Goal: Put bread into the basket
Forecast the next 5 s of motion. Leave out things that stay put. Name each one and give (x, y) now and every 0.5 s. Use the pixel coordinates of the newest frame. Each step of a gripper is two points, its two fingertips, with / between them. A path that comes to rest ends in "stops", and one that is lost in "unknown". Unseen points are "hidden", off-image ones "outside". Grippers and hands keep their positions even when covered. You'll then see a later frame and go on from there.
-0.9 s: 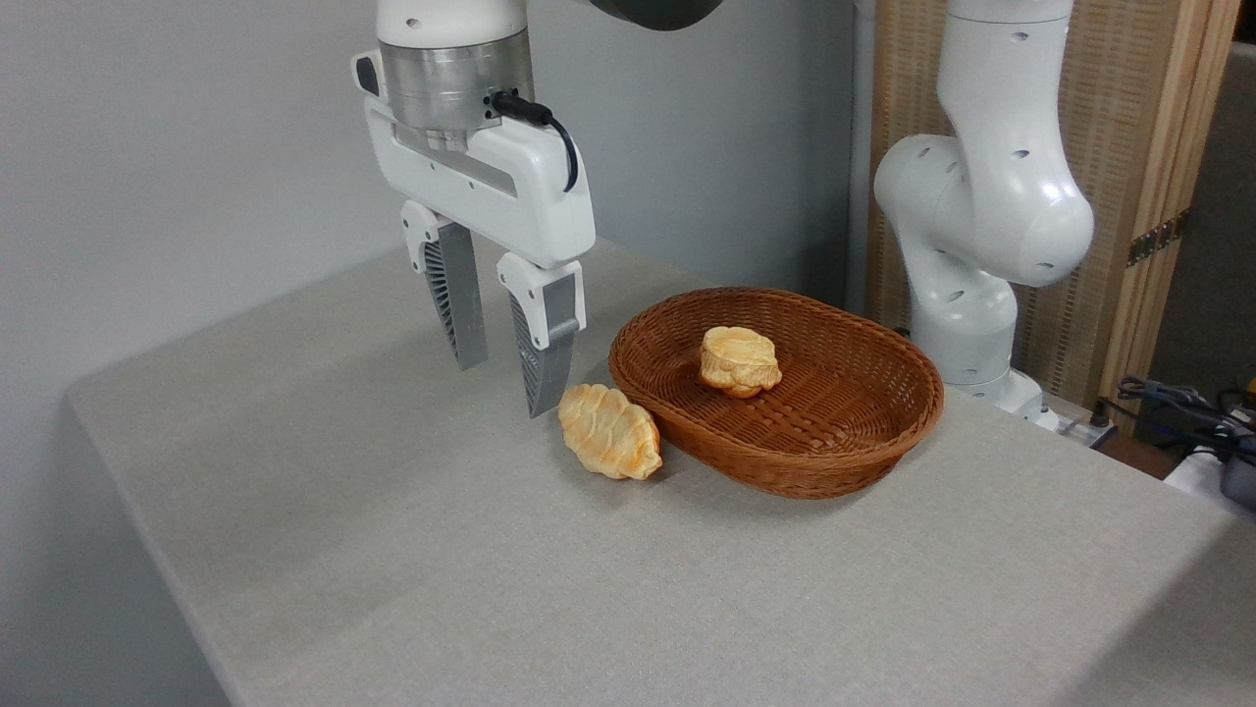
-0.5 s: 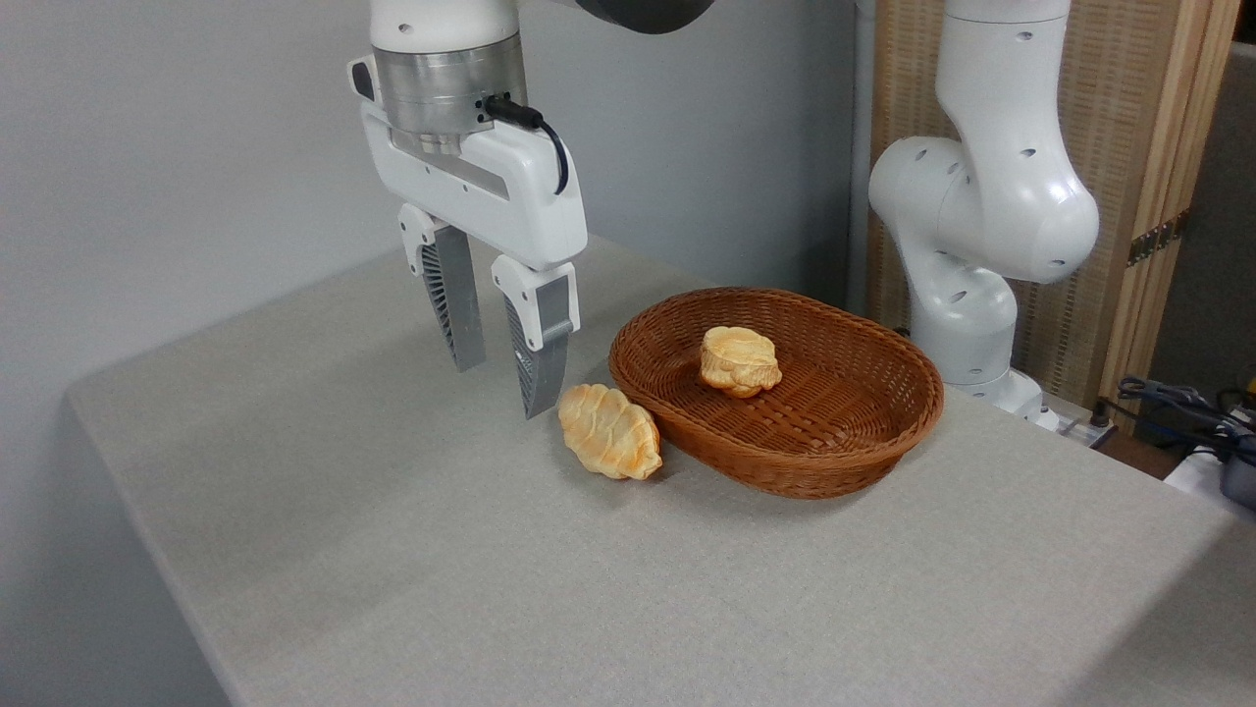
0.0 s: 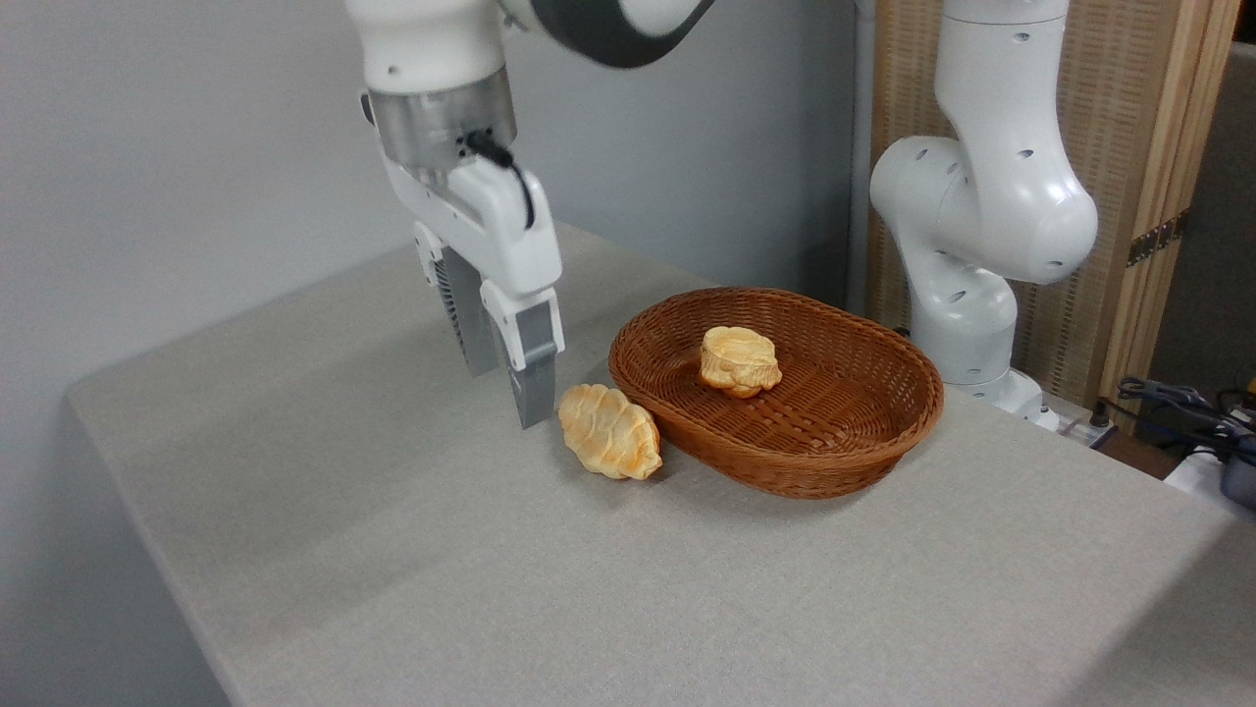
long golden bread loaf: (610, 432) (610, 432) (610, 432) (598, 429) (587, 436) (580, 441) (577, 440) (574, 437) (572, 435) (587, 402) (606, 362)
white gripper with gray fingers: (485, 369)/(534, 422) (552, 388)/(594, 442) (619, 407)/(655, 461) (608, 409)/(645, 459) (590, 416)/(626, 464) (573, 432)/(610, 481) (568, 439)/(599, 480) (566, 442)/(590, 473) (564, 445)/(581, 467) (579, 413)/(593, 431) (599, 371)/(612, 388)

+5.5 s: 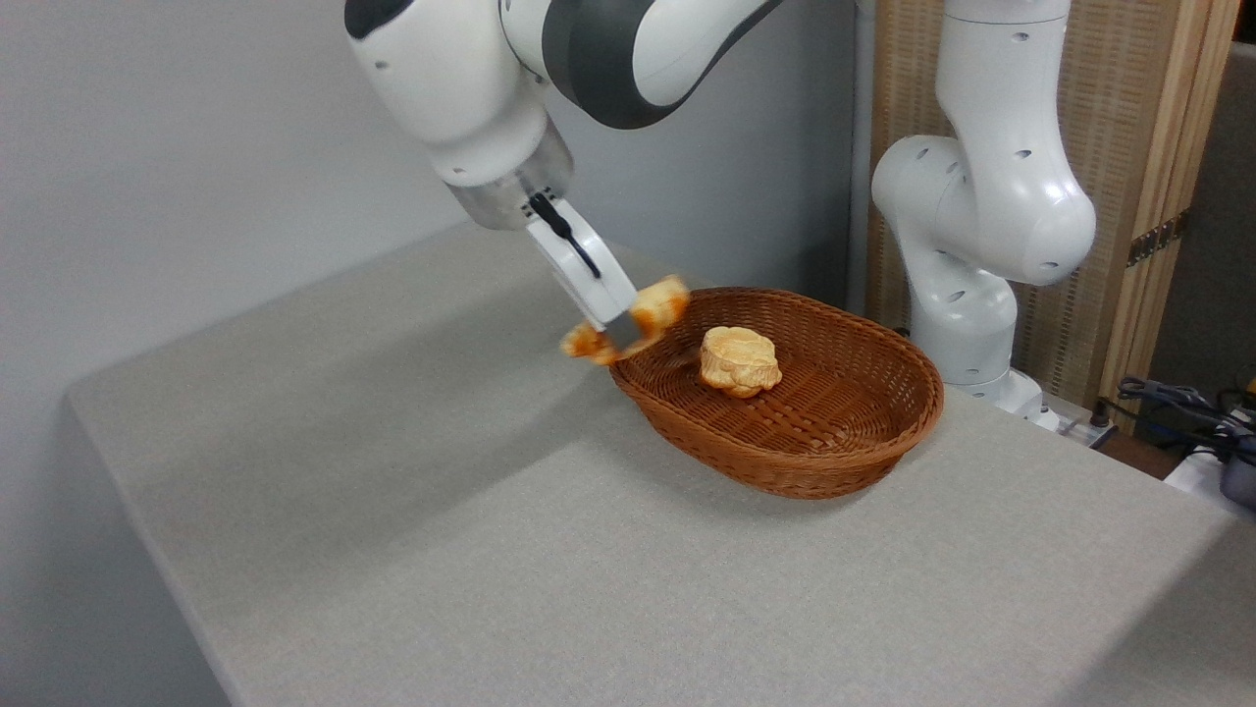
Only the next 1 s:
long golden bread loaf: (626, 322) (668, 355) (710, 388)
white gripper with gray fingers: (618, 330)/(630, 346) (629, 327)/(640, 354) (640, 325)/(650, 362)

